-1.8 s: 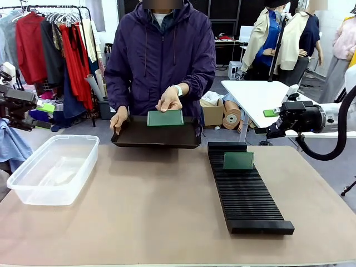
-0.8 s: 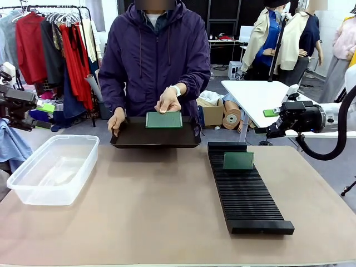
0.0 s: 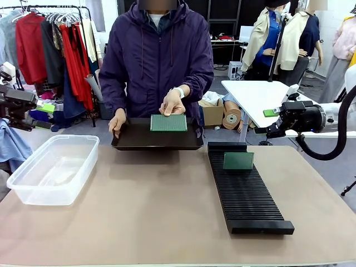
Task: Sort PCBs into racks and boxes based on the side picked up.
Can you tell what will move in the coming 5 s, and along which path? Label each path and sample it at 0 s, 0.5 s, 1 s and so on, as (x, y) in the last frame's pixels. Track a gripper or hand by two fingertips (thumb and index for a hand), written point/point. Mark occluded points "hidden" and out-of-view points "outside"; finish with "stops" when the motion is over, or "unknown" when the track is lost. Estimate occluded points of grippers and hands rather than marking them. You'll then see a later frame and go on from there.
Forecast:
green circuit board: (169, 123) (169, 122) (171, 122) (173, 121) (176, 122) stops
hand on the right: (167, 115)/(163, 117) (167, 115)/(164, 116) (169, 114)/(166, 116) (171, 113)/(168, 116) (174, 115)/(170, 117) stops
robot's right gripper: (255, 131)/(264, 114) (243, 136)/(251, 119) (223, 137)/(228, 122) (212, 134)/(216, 119) (200, 130)/(203, 115) (192, 128)/(193, 114) (184, 125)/(185, 111) (184, 127)/(184, 112) (181, 124)/(181, 115) (180, 121)/(180, 120) (181, 121)/(181, 121)

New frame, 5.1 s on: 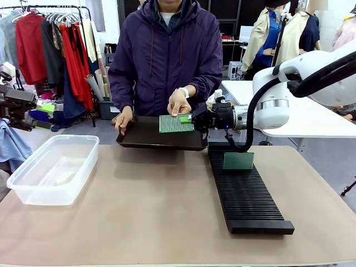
green circuit board: (177, 123) (177, 123) (177, 123) (177, 123) (177, 123) (183, 120) (191, 116) (199, 111) (221, 117) (241, 125) (247, 140)
hand on the left: (121, 126)/(119, 133) (121, 127)/(119, 133) (120, 127)/(118, 133) (115, 127)/(113, 133) (113, 127)/(111, 133) (114, 127)/(113, 133) (116, 127)/(114, 133) (117, 126)/(116, 132) (122, 123)/(120, 129) (126, 121)/(123, 127) (123, 123)/(121, 129)
hand on the right: (174, 116)/(171, 117) (174, 115)/(169, 115) (186, 115)/(182, 116) (196, 120)/(196, 128) (197, 123)/(197, 132) (199, 125)/(199, 132) (201, 126)/(201, 132) (204, 127)/(202, 132) (208, 126)/(206, 132) stops
robot's right gripper: (181, 121)/(181, 121) (181, 121)/(181, 121) (181, 121)/(181, 121) (181, 121)/(181, 121) (181, 121)/(181, 121) (181, 121)/(181, 121) (183, 121)/(183, 120) (204, 109)/(204, 109) (233, 114)/(233, 114) (246, 122)/(246, 122) (252, 137)/(252, 137)

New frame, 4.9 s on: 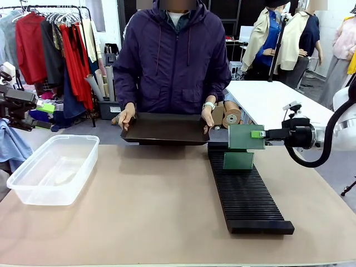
green circuit board: (246, 137) (249, 154) (252, 162) (254, 169) (253, 174) (251, 177) (251, 179) (251, 181) stops
dark brown tray: (165, 129) (162, 130) (161, 131) (160, 131) (159, 131) stops
hand on the left: (124, 122)/(122, 129) (120, 125)/(118, 130) (119, 126)/(117, 131) (118, 126)/(116, 132) (118, 126)/(116, 132) stops
hand on the right: (210, 125)/(209, 131) (207, 126)/(206, 131) (206, 127)/(205, 132) (205, 127)/(204, 132) stops
robot's right gripper: (251, 134)/(251, 133) (254, 151)/(254, 151) (259, 159)/(259, 160) (258, 167)/(259, 167) (257, 172)/(257, 172) (256, 175)/(256, 175) (255, 177)/(256, 177) (255, 178)/(255, 179) stops

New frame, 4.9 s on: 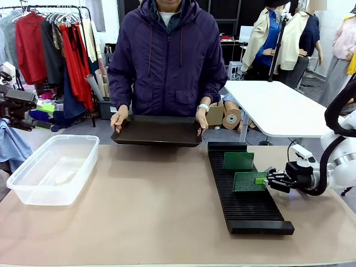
robot's right gripper: (255, 180)/(255, 180) (255, 180)/(255, 180) (255, 180)/(255, 180) (255, 180)/(255, 180) (255, 180)/(255, 180) (253, 183)/(254, 186) (252, 176)/(257, 185) (254, 172)/(262, 186) stops

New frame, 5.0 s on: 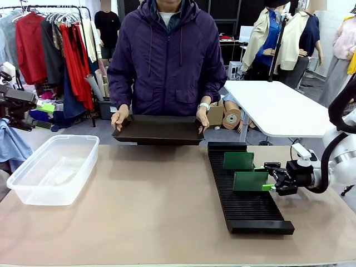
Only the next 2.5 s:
robot's right gripper: (254, 172)/(262, 186) (252, 163)/(260, 177) (250, 148)/(258, 158) (251, 141)/(261, 140) (257, 140)/(264, 125) (259, 139)/(267, 120)

